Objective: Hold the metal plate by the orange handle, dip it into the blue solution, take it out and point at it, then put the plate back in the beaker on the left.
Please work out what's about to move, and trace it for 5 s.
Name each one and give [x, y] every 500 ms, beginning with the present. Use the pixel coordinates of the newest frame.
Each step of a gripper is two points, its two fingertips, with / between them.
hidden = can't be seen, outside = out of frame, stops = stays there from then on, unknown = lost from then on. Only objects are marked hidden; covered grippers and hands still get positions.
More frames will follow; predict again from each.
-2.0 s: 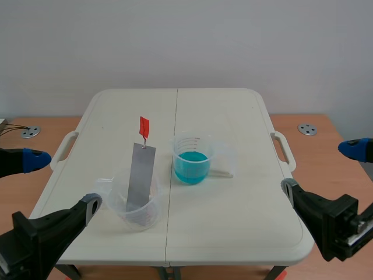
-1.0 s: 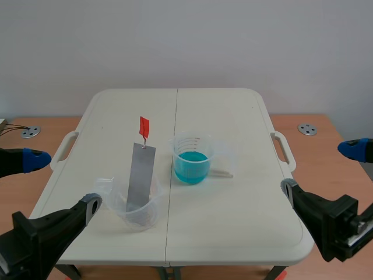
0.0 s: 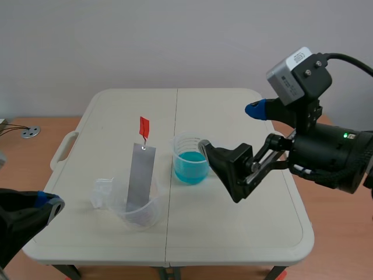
metal plate with orange handle: [140, 177] [140, 177] [140, 177] [140, 177] [140, 177] [135, 178] [128, 180] [121, 183] [112, 176] [106, 154] [119, 127]
robot's left gripper: [57, 205]/[57, 205] outside outside outside outside outside outside outside outside outside outside
robot's right gripper: [206, 144]/[249, 113] [166, 142]/[208, 117] [139, 138]/[179, 117] [115, 135]/[157, 115] [111, 143]/[145, 124] [119, 139]/[139, 128] [123, 136]/[126, 134] [103, 146]/[103, 145] [88, 139]/[89, 139] [88, 113]/[88, 112] [90, 74]/[91, 74]

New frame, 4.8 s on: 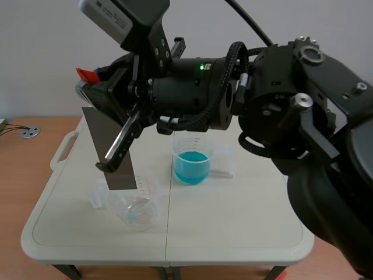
metal plate with orange handle: [106, 138] [138, 110] [166, 82] [188, 63] [197, 67] [197, 70] [196, 70] [197, 70] [197, 70] [197, 71] [196, 90]
robot's left gripper: outside outside outside [14, 193]/[14, 193] [89, 141]/[89, 141] [142, 138]/[142, 138] [171, 130]/[171, 130] [173, 121]/[173, 121] [156, 131]/[156, 131] [38, 163]/[38, 163] outside
robot's right gripper: [84, 90]/[85, 89] [114, 49]/[114, 48] [156, 26]/[156, 26] [178, 4]/[178, 4] [190, 12]/[190, 12] [190, 16]/[191, 16] [190, 16]/[191, 16] [190, 16]/[191, 16] [190, 16]/[191, 16] [191, 17]/[191, 17] [197, 40]/[197, 39]

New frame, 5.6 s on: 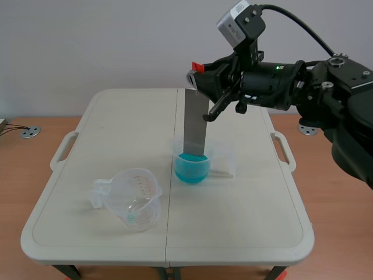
metal plate with orange handle: [196, 116] [195, 140] [196, 140] [196, 140] [196, 140] [196, 138] [194, 130] [192, 122] [190, 105] [186, 82] [182, 60]
robot's right gripper: [191, 75]/[192, 75] [190, 104]/[190, 103] [190, 105]/[191, 105] [190, 105]/[191, 105] [190, 105]/[191, 105] [190, 105]/[191, 105] [190, 102]/[191, 102] [184, 88]/[185, 88] [183, 64]/[183, 64] [175, 29]/[176, 29] [176, 2]/[176, 2]

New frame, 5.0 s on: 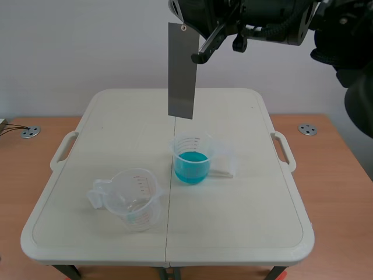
metal plate with orange handle: [182, 60] [183, 58] [183, 57] [183, 57] [182, 57] [181, 55] [157, 64] [119, 84] [102, 105] [91, 127] [100, 133]
robot's left gripper: outside [56, 135]/[56, 135] [143, 121]/[143, 121] [153, 110]/[153, 110] [151, 111]/[151, 111] [37, 138]/[37, 138] outside outside outside outside outside
robot's right gripper: [176, 2]/[176, 2] outside outside outside outside outside [146, 4]/[147, 4] [95, 24]/[95, 24] [53, 43]/[53, 43] [61, 67]/[62, 67] [75, 77]/[75, 76]

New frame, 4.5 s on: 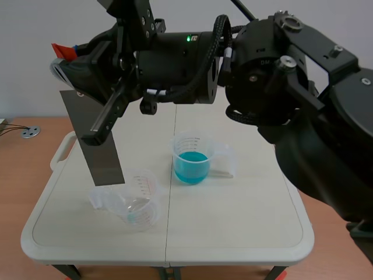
metal plate with orange handle: [91, 127] [100, 133] [108, 138] [124, 155] [123, 184] [124, 184] [133, 181] [137, 177] stops
robot's left gripper: outside outside outside outside outside outside outside outside outside outside [9, 170]/[72, 196]
robot's right gripper: [61, 67]/[62, 67] [75, 77]/[75, 76] [86, 90]/[87, 90] [104, 112]/[105, 112] [102, 147]/[102, 147] [101, 149]/[102, 148] [97, 150]/[129, 125] [128, 121]/[172, 99] [154, 133]/[201, 98] [190, 169]/[239, 129] [228, 199]/[280, 157]

